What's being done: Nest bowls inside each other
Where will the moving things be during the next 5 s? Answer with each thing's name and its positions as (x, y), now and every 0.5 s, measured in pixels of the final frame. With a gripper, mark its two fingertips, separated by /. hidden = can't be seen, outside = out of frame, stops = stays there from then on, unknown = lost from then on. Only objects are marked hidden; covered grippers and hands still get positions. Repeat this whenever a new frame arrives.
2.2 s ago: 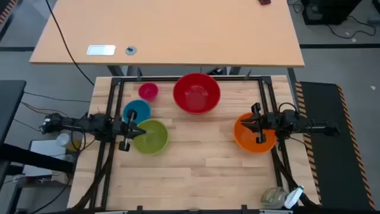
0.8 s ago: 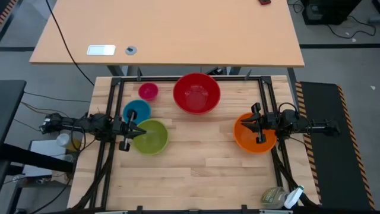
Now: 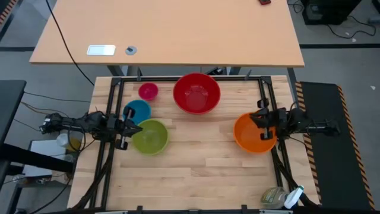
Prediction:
orange bowl: (255, 133) (255, 133) (255, 132) (255, 131) (253, 131) (245, 135) (236, 137) (233, 135) (229, 132) (226, 133) (208, 122)
robot's left gripper: (142, 129)/(142, 130) (138, 107)/(138, 107) (144, 101)/(146, 105) (150, 102)/(152, 106) stops
robot's right gripper: (249, 115)/(249, 113) (242, 102)/(243, 100) (238, 96)/(238, 95) (242, 108)/(244, 102) (244, 114)/(244, 108) (238, 119)/(238, 118) (232, 116)/(232, 116) (228, 118)/(228, 115) (229, 116)/(230, 110) (230, 119)/(230, 118) (213, 111)/(213, 111)

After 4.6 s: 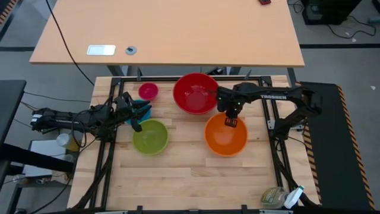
orange bowl: (226, 134) (201, 118) (195, 87) (198, 93) stops
green bowl: (150, 137) (150, 137) (150, 137) (150, 137) (150, 137) (150, 137) (152, 137) (158, 137) (171, 136) (186, 134) (186, 134)
robot's left gripper: (150, 102)/(151, 106) (150, 100)/(152, 104) (155, 100)/(158, 109) (155, 101)/(158, 109) (156, 108)/(159, 117) (157, 119)/(158, 128) (155, 135)/(154, 145) (156, 141)/(155, 150) (156, 140)/(156, 149) (160, 131)/(161, 141) (163, 120)/(164, 130)
robot's right gripper: (228, 117)/(228, 117) (205, 99)/(205, 99) (204, 74)/(205, 73) (204, 79)/(207, 77) (204, 78)/(207, 73) (182, 109)/(184, 102) (172, 141)/(174, 133) (157, 143)/(158, 136) (188, 138)/(189, 131) (200, 134)/(201, 128) (212, 129)/(214, 123)

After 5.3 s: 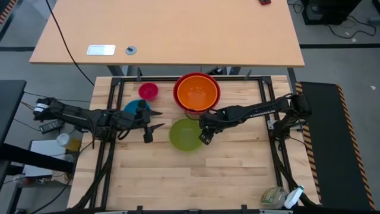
green bowl: (186, 134) (193, 135) (199, 135) (198, 114) (196, 88) (199, 92) stops
blue bowl: (137, 113) (137, 113) (137, 113) (137, 113) (137, 113) (137, 113) (137, 113) (138, 112) (140, 110) (152, 106) (176, 93)
robot's left gripper: (162, 113)/(164, 123) (162, 109)/(164, 118) (160, 106)/(163, 115) (163, 111)/(164, 121) (154, 108)/(157, 116) (151, 111)/(154, 119) (145, 110)/(150, 116) (144, 117)/(149, 123) (146, 118)/(148, 121) (157, 119)/(157, 119) (180, 100)/(180, 100)
robot's right gripper: (204, 133)/(209, 127) (203, 131)/(207, 127) (210, 126)/(210, 126) (200, 90)/(200, 90) (205, 80)/(206, 80) (207, 79)/(211, 75) (212, 83)/(216, 79) (207, 85)/(211, 79) (206, 86)/(210, 80) (209, 91)/(212, 86) (213, 86)/(217, 81)

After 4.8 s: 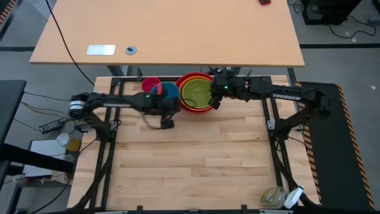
blue bowl: (165, 96) (194, 89) (195, 93) stops
small pink bowl: (151, 86) (151, 86) (151, 86) (151, 86) (151, 86) (151, 86) (151, 86) (174, 85) (190, 88) (194, 95) (196, 98)
robot's left gripper: (170, 108)/(170, 108) (192, 100)/(192, 100) (195, 97)/(194, 105) (176, 92)/(177, 102) (154, 88)/(158, 94) (150, 90)/(152, 96) (150, 94)/(150, 94) (170, 90)/(170, 90) (196, 102)/(196, 102) (193, 100)/(192, 103) (190, 97)/(189, 106)
robot's right gripper: (209, 90)/(212, 85) (222, 82)/(225, 78) (224, 85)/(228, 81) (223, 86)/(227, 82) (214, 88)/(217, 84) (204, 99)/(206, 94) (205, 100)/(207, 94) (212, 96)/(214, 91) (214, 95)/(216, 91) (218, 96)/(220, 92) (218, 97)/(220, 93)

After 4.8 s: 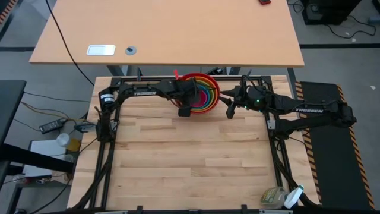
robot's left gripper: (192, 97)/(191, 105) (182, 99)/(183, 107) (163, 109)/(164, 116) (157, 118)/(157, 125) (152, 123)/(151, 130) stops
robot's right gripper: (218, 97)/(220, 93) (219, 99)/(221, 94) (232, 98)/(233, 94) (234, 103)/(236, 100) (237, 98)/(238, 95) stops

